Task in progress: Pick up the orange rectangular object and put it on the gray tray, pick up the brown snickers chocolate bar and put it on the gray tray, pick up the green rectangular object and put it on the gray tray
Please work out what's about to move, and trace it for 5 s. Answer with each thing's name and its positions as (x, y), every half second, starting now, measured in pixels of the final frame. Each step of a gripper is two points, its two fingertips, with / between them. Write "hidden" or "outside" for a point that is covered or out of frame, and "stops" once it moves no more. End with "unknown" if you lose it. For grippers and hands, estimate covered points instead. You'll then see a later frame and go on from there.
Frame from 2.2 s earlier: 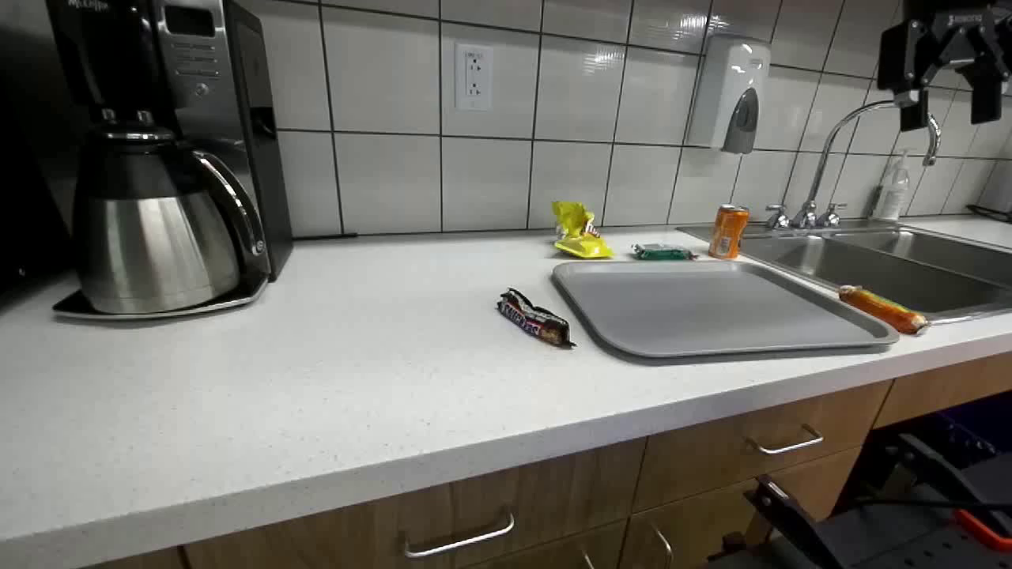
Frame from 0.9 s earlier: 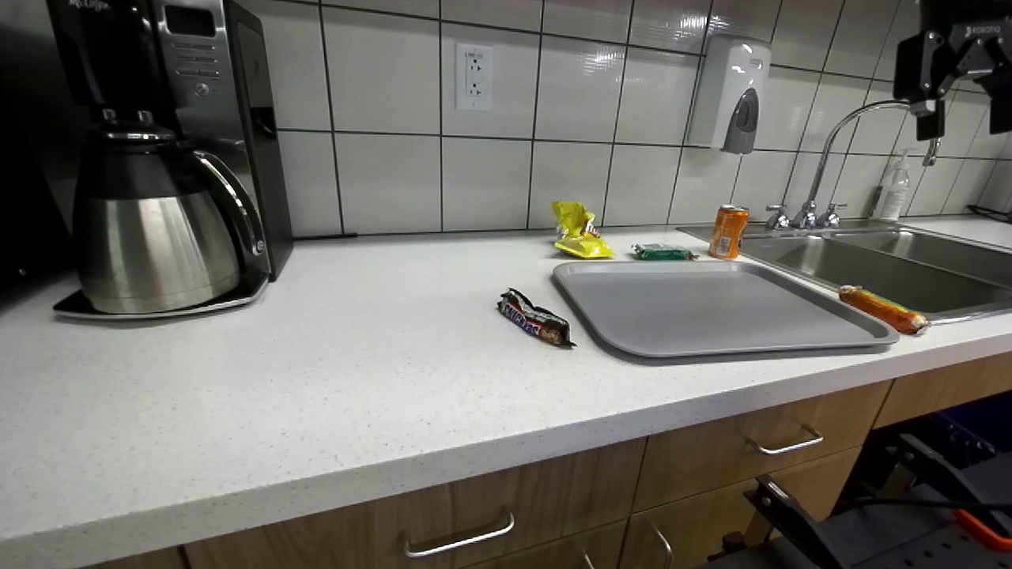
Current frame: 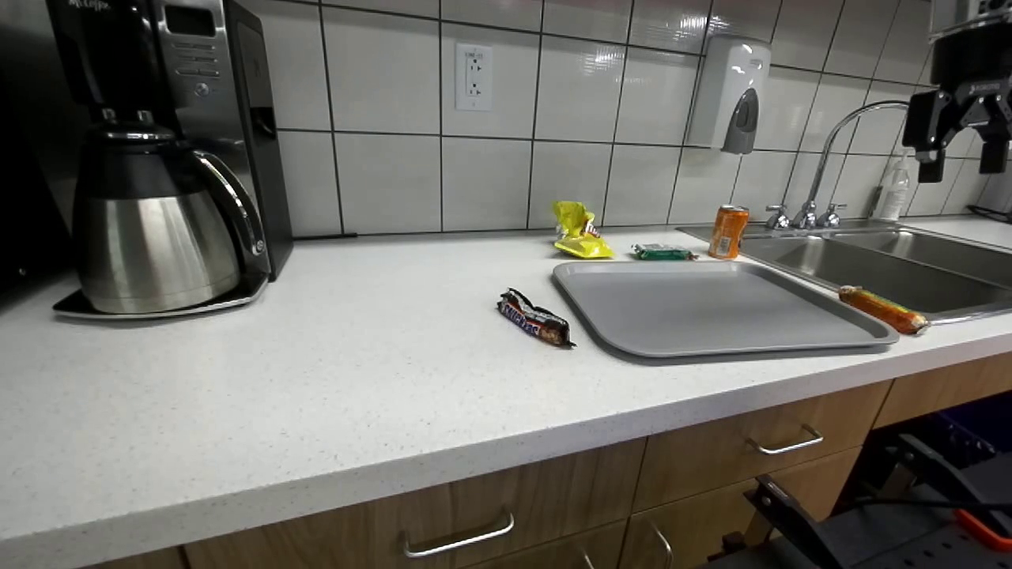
orange snack pack: (882, 310) (882, 310) (882, 310) (882, 310) (882, 310) (882, 310) (882, 310) (885, 310) (890, 309) (895, 304) (902, 288)
gripper: (987, 173)/(934, 182) (965, 205)/(916, 214) (938, 233)/(892, 242) (922, 262)/(875, 271) (923, 284)/(877, 293) (927, 296)/(881, 305) (918, 299)/(873, 308) (914, 302)/(870, 312) (903, 308)/(879, 314) (903, 307)/(883, 312) (911, 289)/(890, 293)

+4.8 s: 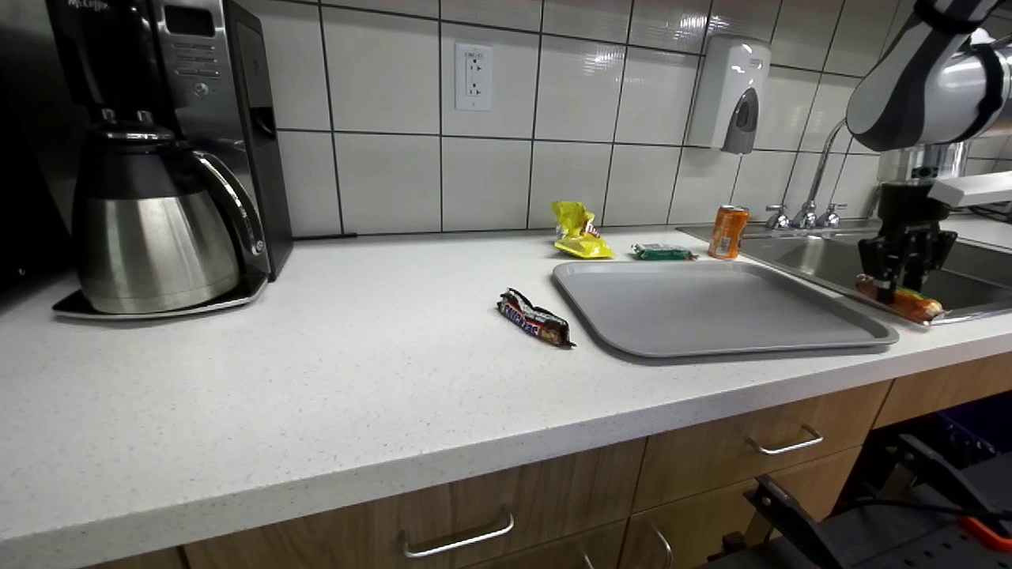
orange snack pack: (900, 297) (906, 273) (879, 263) (857, 261) (848, 277) (838, 293) (834, 304) (827, 308) stops
gripper: (908, 298)/(887, 302) (912, 274)/(891, 278) (885, 257)/(865, 261) (856, 261)/(838, 265) (841, 284)/(824, 289) (840, 296)/(823, 301) (842, 306)/(821, 311) (836, 305)/(815, 309) (845, 293)/(801, 302) (851, 266)/(804, 275) (855, 258)/(808, 267)

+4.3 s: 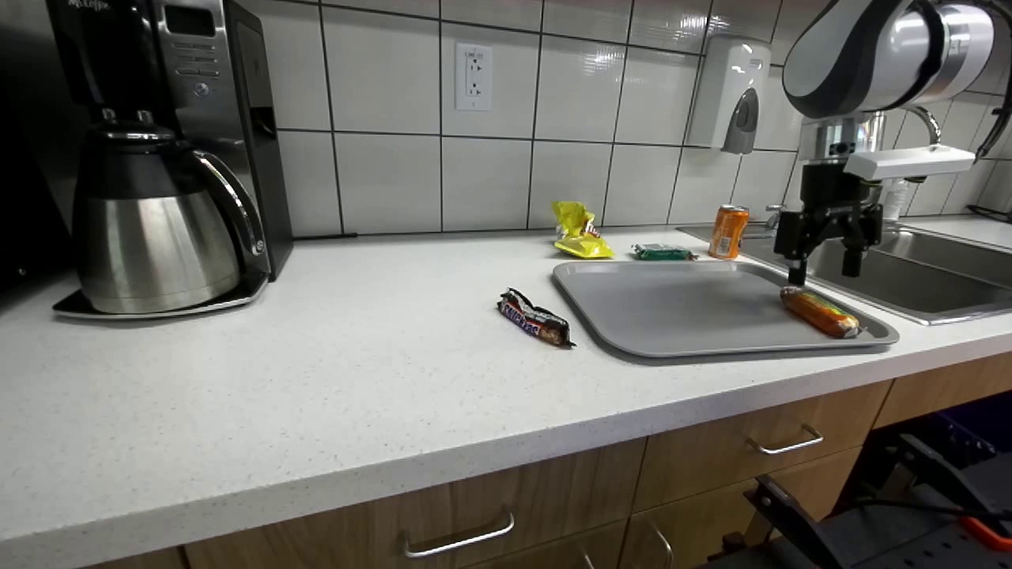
gripper: (846, 276)/(800, 285) (855, 258)/(808, 267) (841, 250)/(795, 258) (802, 234)/(753, 241) (770, 227)/(722, 232) (750, 227)/(704, 232) (721, 233)/(675, 238) (696, 241)/(650, 246) (669, 244)/(623, 251) (645, 252)/(600, 261) (623, 256)/(577, 267)

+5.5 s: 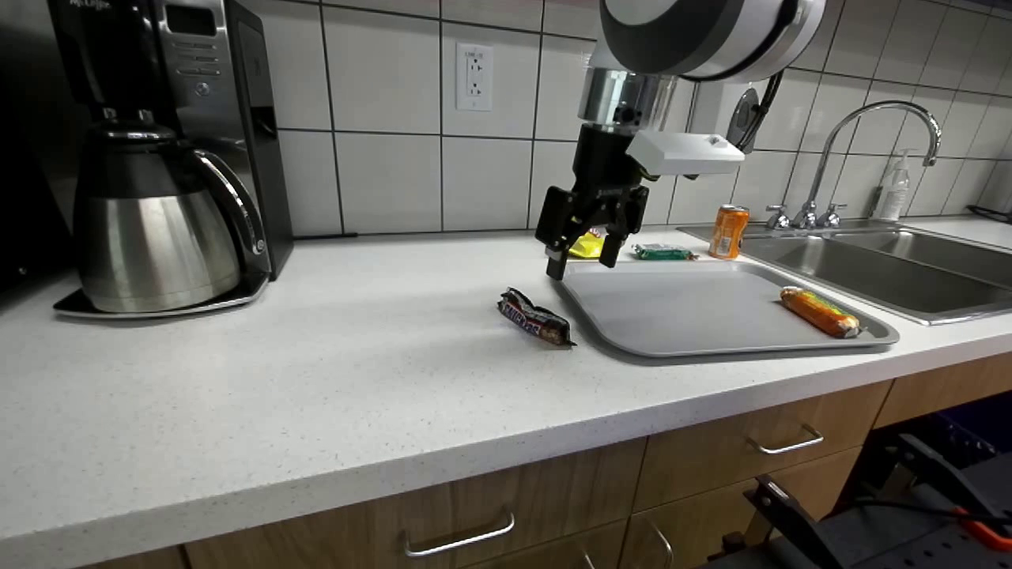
brown Snickers bar: (534, 319) (534, 319) (534, 319) (534, 319) (532, 318) (530, 316) (539, 308) (566, 292) (593, 275) (620, 274) (640, 289)
gripper: (602, 264)/(556, 278) (578, 282)/(533, 298) (564, 298)/(520, 315) (550, 304)/(507, 322) (533, 313)/(511, 321) (528, 311)/(514, 316) (530, 305)/(516, 309) (550, 273)/(536, 277) (586, 258)/(573, 261) (617, 268)/(603, 271) (640, 285)/(624, 287)

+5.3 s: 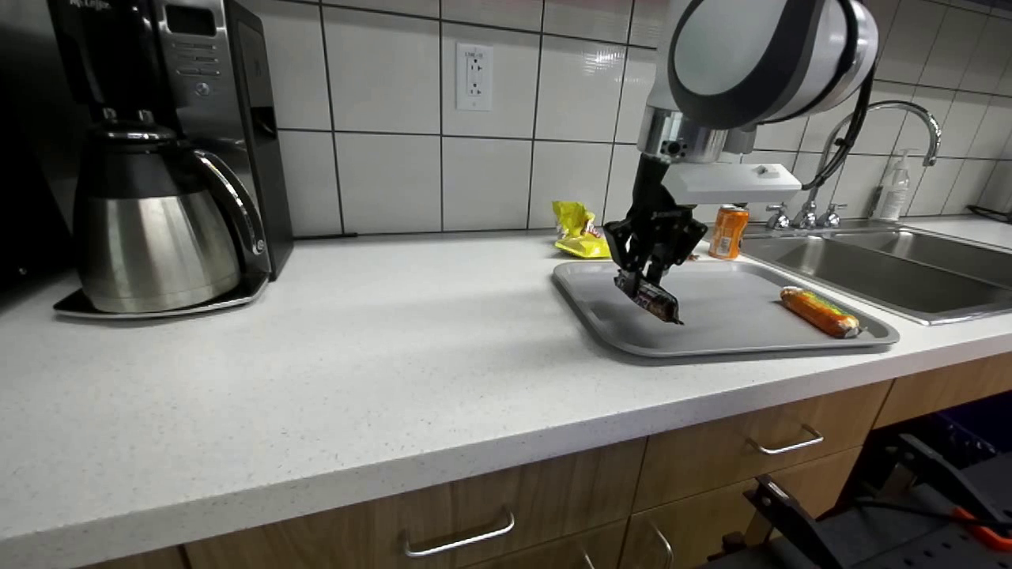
brown Snickers bar: (648, 296) (649, 303) (650, 310) stops
gripper: (646, 291)/(630, 293) (653, 302)/(635, 306) (673, 296)/(626, 304) (679, 279)/(629, 289) (701, 258)/(658, 271) (712, 229)/(669, 238) (718, 216)/(671, 222) (711, 220)/(664, 223) (698, 228)/(650, 226) (688, 229)/(642, 224) (683, 234)/(638, 226)

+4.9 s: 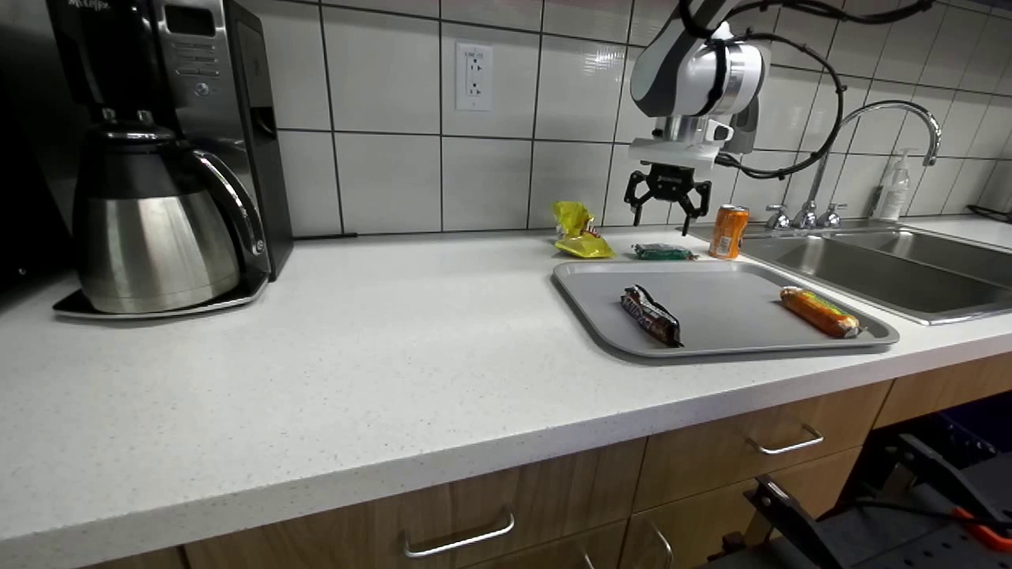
gripper: (683, 234)/(638, 226) (682, 240)/(640, 230) (678, 246)/(637, 236) (676, 246)/(636, 235) (676, 246)/(636, 235) (676, 246)/(637, 235) (672, 248)/(639, 234) (674, 253)/(645, 238) (672, 258)/(645, 242) (666, 255)/(649, 245) (662, 253)/(653, 247)

